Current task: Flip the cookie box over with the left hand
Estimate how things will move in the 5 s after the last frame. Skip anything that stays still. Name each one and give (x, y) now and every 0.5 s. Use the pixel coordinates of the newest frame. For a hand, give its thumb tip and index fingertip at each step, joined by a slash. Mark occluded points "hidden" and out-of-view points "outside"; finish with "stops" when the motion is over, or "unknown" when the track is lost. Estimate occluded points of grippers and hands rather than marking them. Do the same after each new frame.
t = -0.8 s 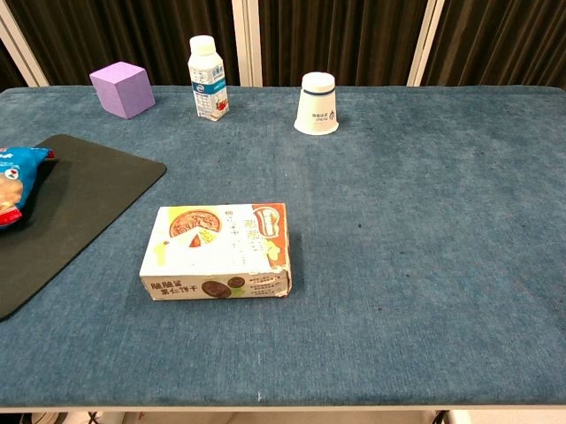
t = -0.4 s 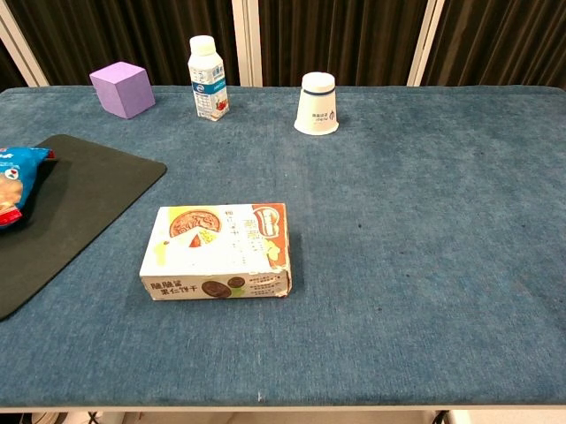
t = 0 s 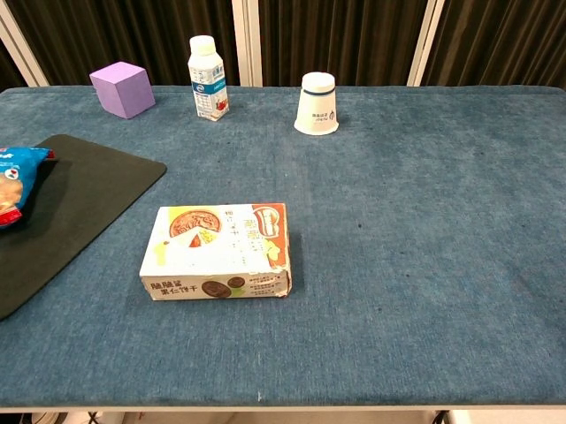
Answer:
cookie box: (218, 251) (218, 251) (218, 251) (218, 251) (218, 252) (220, 214) (245, 151) (252, 137) (236, 150) (213, 149) (192, 149)
left robot hand: outside (189, 236)/(247, 121) (238, 268)/(289, 159) (267, 292)/(307, 191) (262, 294)/(293, 205) (263, 250)/(289, 169) (283, 159)/(291, 86) (279, 133)/(273, 63) (254, 152)/(249, 80) (222, 159)/(219, 73) (186, 156)/(192, 54)

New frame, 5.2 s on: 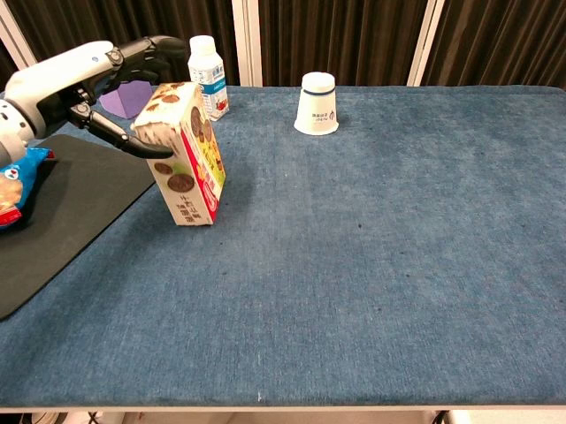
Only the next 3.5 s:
cookie box: (184, 152) (187, 153) (187, 153) (185, 149) (201, 139) (265, 130) (280, 160) (284, 178)
left robot hand: (172, 153)/(185, 48) (167, 153)/(214, 42) (184, 159)/(227, 67) (184, 158)/(220, 80) (200, 143)/(219, 92) (257, 130)/(261, 79) (266, 172)/(271, 119) (251, 190)/(259, 118)

